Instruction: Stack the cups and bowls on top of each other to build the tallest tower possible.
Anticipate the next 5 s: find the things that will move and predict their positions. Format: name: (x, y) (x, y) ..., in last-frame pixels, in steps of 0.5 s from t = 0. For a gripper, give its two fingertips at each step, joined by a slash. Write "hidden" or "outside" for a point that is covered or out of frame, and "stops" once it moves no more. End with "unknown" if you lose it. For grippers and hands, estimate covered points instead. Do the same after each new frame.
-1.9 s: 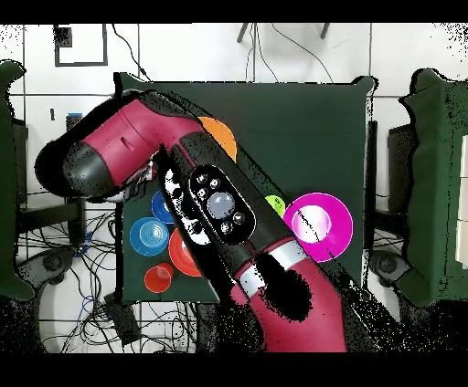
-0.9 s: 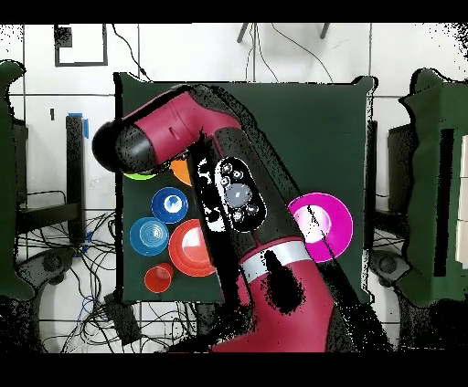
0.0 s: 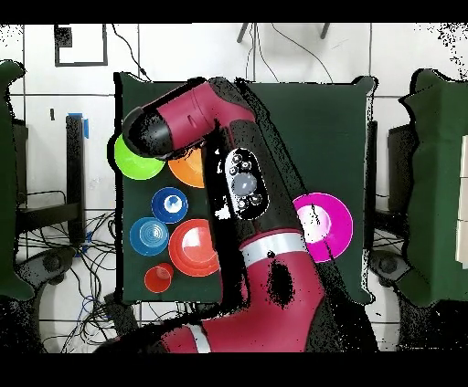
orange bowl: (203, 153) (203, 153) (203, 153) (203, 153) (203, 153) (203, 153) (203, 153) (203, 153) (203, 153) (217, 151) (216, 152)
gripper: (195, 124)/(208, 131) (175, 116)/(188, 124) (170, 100)/(183, 109) (182, 91)/(194, 101) (196, 95)/(208, 104) (207, 102)/(217, 111) (202, 101)/(212, 112) (197, 102)/(203, 115) (205, 109)/(210, 121) (214, 120)/(217, 127) (215, 122)/(216, 123)

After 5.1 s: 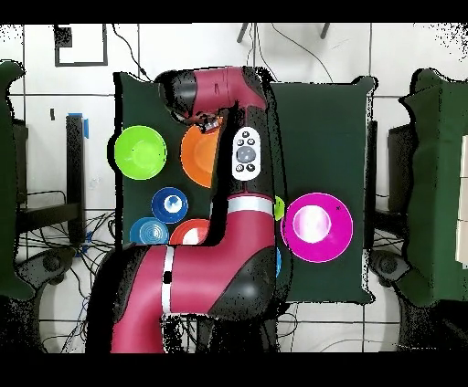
orange bowl: (216, 152) (222, 144) (225, 122) (208, 103) (170, 97) (130, 97) (113, 98) (104, 99) (103, 103) (113, 112) (131, 117)
gripper: (215, 121)/(216, 123) (218, 114)/(218, 114) (222, 89)/(222, 89) (206, 74)/(206, 74) (162, 74)/(162, 74) (122, 76)/(122, 76) (106, 78)/(106, 78) (101, 76)/(101, 76) (96, 81)/(96, 81) (107, 101)/(107, 101) (123, 105)/(123, 105)

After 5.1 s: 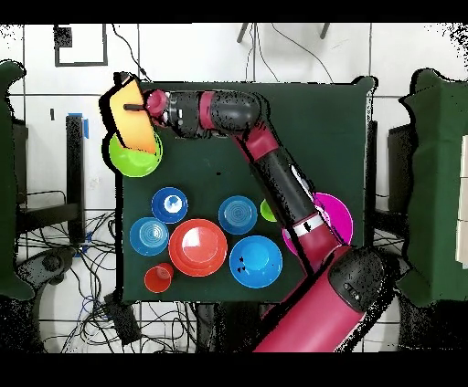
orange bowl: (135, 118) (152, 117) (161, 113) (168, 110) (173, 111) (177, 111) (188, 105) (198, 102) (205, 102) (203, 107) (194, 116)
gripper: (127, 105)/(127, 105) (145, 105)/(145, 105) (154, 100)/(154, 100) (161, 98)/(161, 98) (165, 100)/(165, 100) (169, 98)/(169, 98) (183, 93)/(183, 93) (194, 90)/(194, 90) (198, 93)/(198, 93) (196, 98)/(196, 98) (188, 107)/(188, 107)

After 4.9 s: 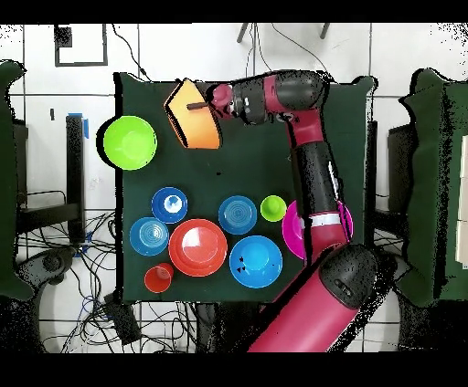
orange bowl: (195, 115) (187, 123) (186, 121) (190, 120) (193, 122) (195, 124) (195, 124) (197, 125) (200, 126) stops
gripper: (189, 107)/(189, 107) (183, 114)/(183, 114) (183, 112)/(183, 112) (187, 111)/(187, 111) (190, 116)/(190, 116) (194, 118)/(194, 118) (195, 117)/(195, 117) (196, 119)/(196, 119) (203, 122)/(203, 122) (207, 127)/(207, 127) (207, 125)/(207, 125)

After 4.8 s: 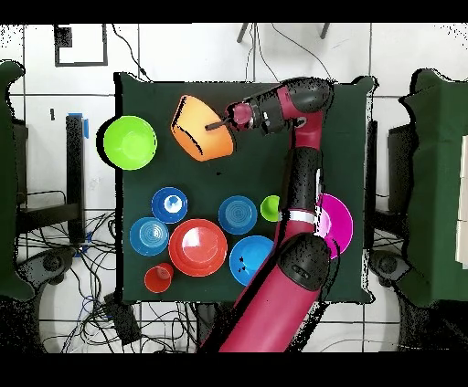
orange bowl: (203, 129) (203, 127) (200, 126) (198, 127) (198, 127) (199, 126) (204, 122) (209, 119) (215, 117) (223, 113) (227, 110)
gripper: (207, 127)/(207, 127) (206, 123)/(206, 123) (204, 121)/(204, 121) (201, 123)/(205, 126) (201, 122)/(205, 125) (202, 122)/(206, 125) (209, 114)/(214, 116) (219, 109)/(226, 110) (229, 101)/(236, 102) (235, 92)/(244, 92) (240, 89)/(250, 89)

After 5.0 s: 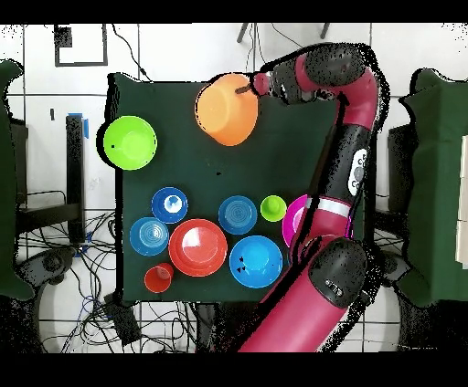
gripper: (239, 89)/(249, 89) (242, 89)/(250, 89) (243, 92)/(253, 92) (247, 95)/(257, 95) (248, 94)/(257, 94) (256, 84)/(267, 84) (260, 87)/(271, 86) (259, 96)/(271, 94) (252, 101)/(266, 98) (235, 102)/(236, 102) (216, 114)/(216, 114)

